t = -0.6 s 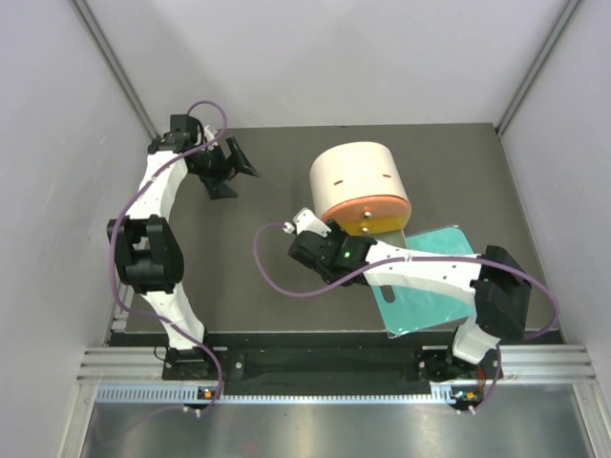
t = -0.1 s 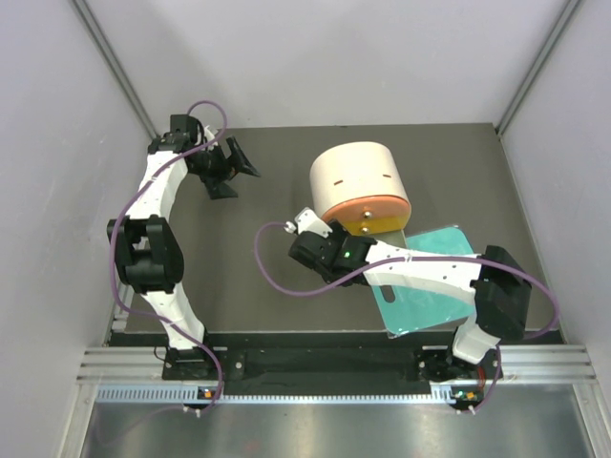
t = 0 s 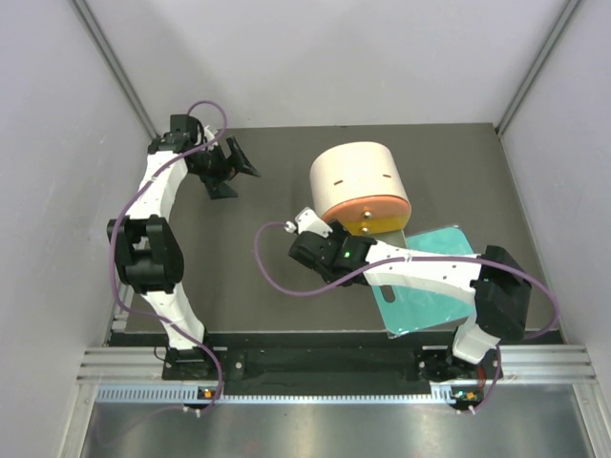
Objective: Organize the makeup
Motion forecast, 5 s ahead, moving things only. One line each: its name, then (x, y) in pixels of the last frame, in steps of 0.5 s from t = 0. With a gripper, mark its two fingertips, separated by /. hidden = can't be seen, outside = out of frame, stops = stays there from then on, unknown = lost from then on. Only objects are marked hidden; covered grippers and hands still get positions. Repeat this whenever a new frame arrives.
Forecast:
grey-green organizer drawer: (365, 251) (365, 251) (365, 251) (365, 251) (365, 251) (365, 251) (365, 250) (364, 245) (364, 238) stops
robot's left gripper: (238, 194)/(259, 174) (239, 193)/(259, 174) (242, 178)/(263, 161) (292, 151)/(317, 143) (318, 162)/(344, 157) (317, 163)/(343, 158) (318, 166)/(344, 161) (318, 168)/(344, 163) (317, 169)/(344, 164) (313, 169)/(340, 164) (294, 147)/(323, 141)
robot's right gripper: (334, 257)/(350, 242) (335, 255)/(352, 240) (330, 263)/(349, 247) (338, 297)/(351, 288) (365, 304)/(366, 304) (370, 279)/(370, 279) (364, 276)/(364, 276) (355, 262)/(355, 261) (353, 246)/(354, 246) (352, 240)/(352, 240) (342, 237)/(342, 236)

